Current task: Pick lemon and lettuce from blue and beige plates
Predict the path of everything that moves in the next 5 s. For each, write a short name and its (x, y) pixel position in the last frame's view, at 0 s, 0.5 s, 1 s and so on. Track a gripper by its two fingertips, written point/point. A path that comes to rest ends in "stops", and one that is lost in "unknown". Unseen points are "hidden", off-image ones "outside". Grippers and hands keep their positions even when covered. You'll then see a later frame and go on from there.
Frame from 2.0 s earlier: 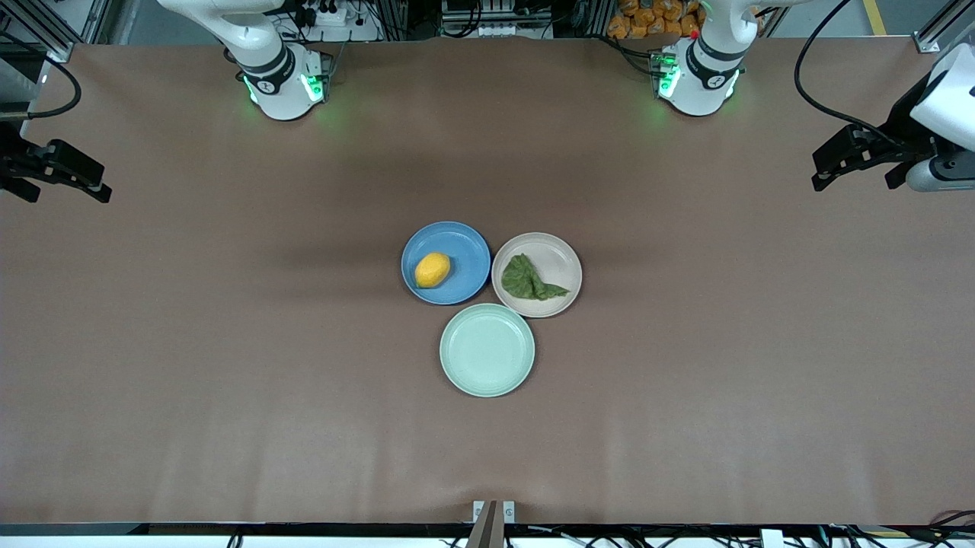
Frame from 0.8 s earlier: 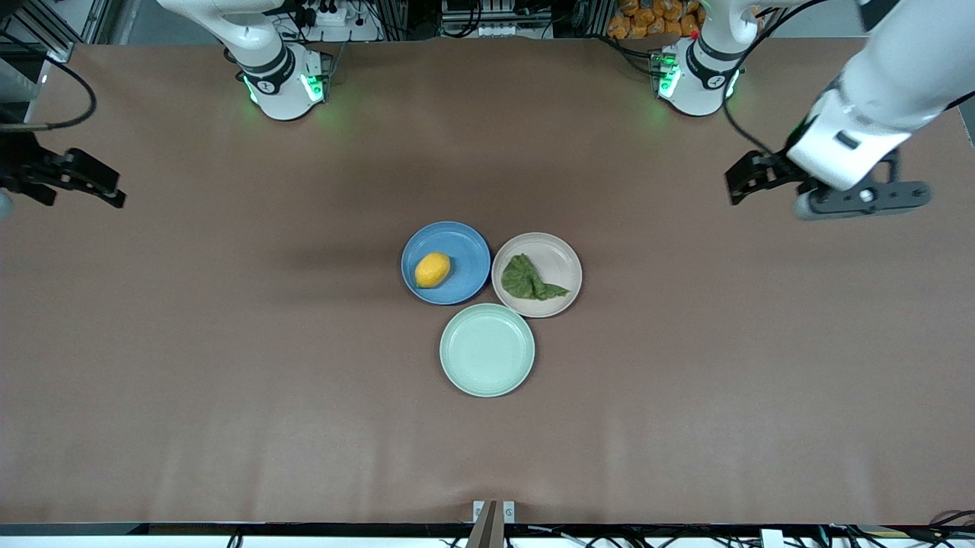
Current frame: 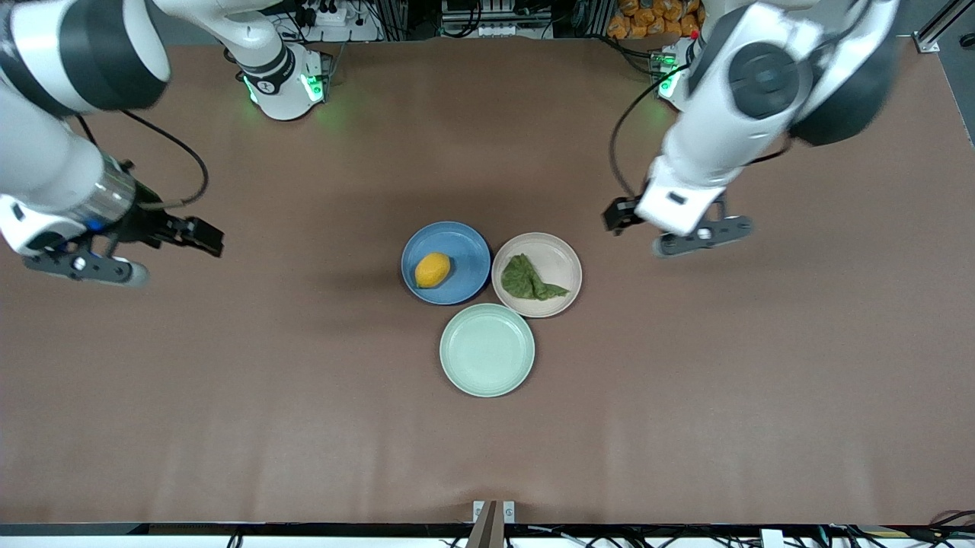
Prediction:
yellow lemon: (433, 269) (433, 269) (433, 269) (433, 269) (433, 269) (433, 269) (435, 271) (436, 272) (436, 277) (427, 286) (387, 298)
green lettuce leaf: (530, 280) (530, 280) (530, 280) (530, 280) (530, 280) (530, 280) (530, 280) (540, 284) (560, 283) (656, 294) (714, 299)
robot's left gripper: (618, 230)/(669, 217) (555, 252)/(597, 234) (523, 262)/(560, 245) (516, 274)/(551, 258) (515, 274)/(547, 260) (515, 271)/(539, 261) (526, 270)/(529, 269) (529, 273)/(529, 273) (548, 268)/(549, 268) (644, 271)/(645, 271) (716, 281)/(716, 281)
robot's right gripper: (163, 243)/(218, 251) (238, 261)/(288, 275) (304, 267)/(347, 283) (359, 268)/(399, 286) (385, 277)/(422, 293) (404, 272)/(437, 292) (419, 265)/(451, 286) (422, 258)/(454, 278) (437, 258)/(457, 272) (430, 268)/(450, 282) (396, 278)/(418, 291)

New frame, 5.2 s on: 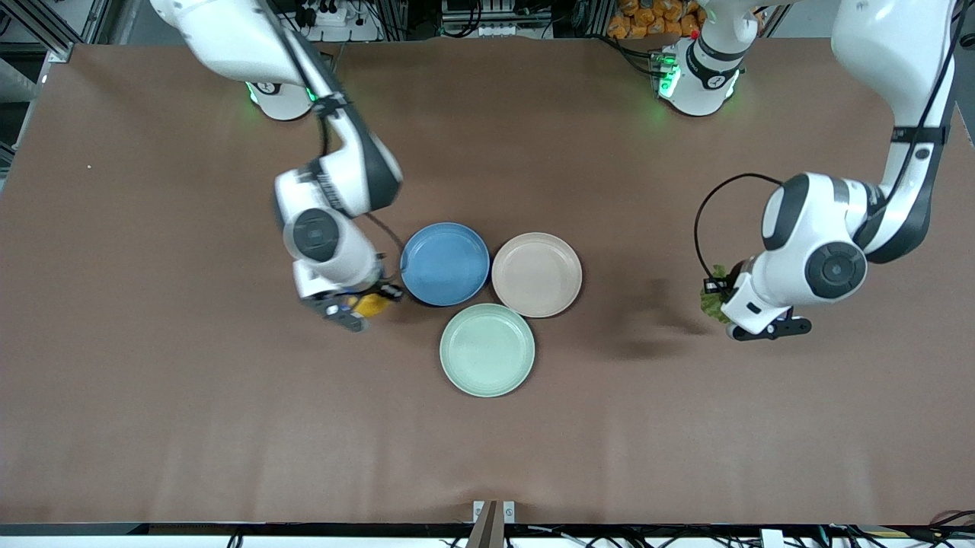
yellow lemon: (369, 303) (297, 316) (247, 324) (225, 326) stops
green lettuce leaf: (725, 300) (713, 301) (702, 300) (693, 297) stops
robot's left gripper: (721, 285)/(722, 285) (709, 288)/(710, 288) (693, 293)/(707, 291) (704, 297)/(748, 291) (742, 282)/(795, 273) (761, 265)/(818, 256) (780, 250)/(841, 240) (794, 241)/(857, 231) (794, 235)/(857, 227) (802, 224)/(866, 218) (799, 219)/(863, 214)
robot's right gripper: (369, 283)/(392, 295) (297, 297)/(324, 306) (236, 309)/(263, 310) (211, 314)/(236, 311) (197, 319)/(227, 313) (177, 321)/(216, 314) (135, 315)/(179, 307) (118, 295)/(164, 289) (119, 275)/(166, 277) (112, 263)/(163, 263) (45, 235)/(106, 234)

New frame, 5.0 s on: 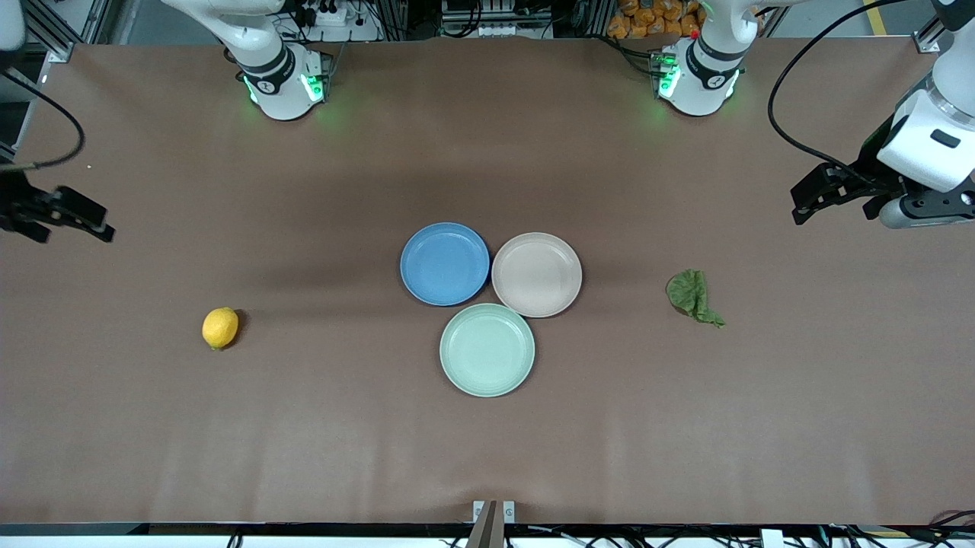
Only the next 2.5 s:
robot's right gripper: (49, 237)/(109, 236) (22, 209)/(87, 209) stops

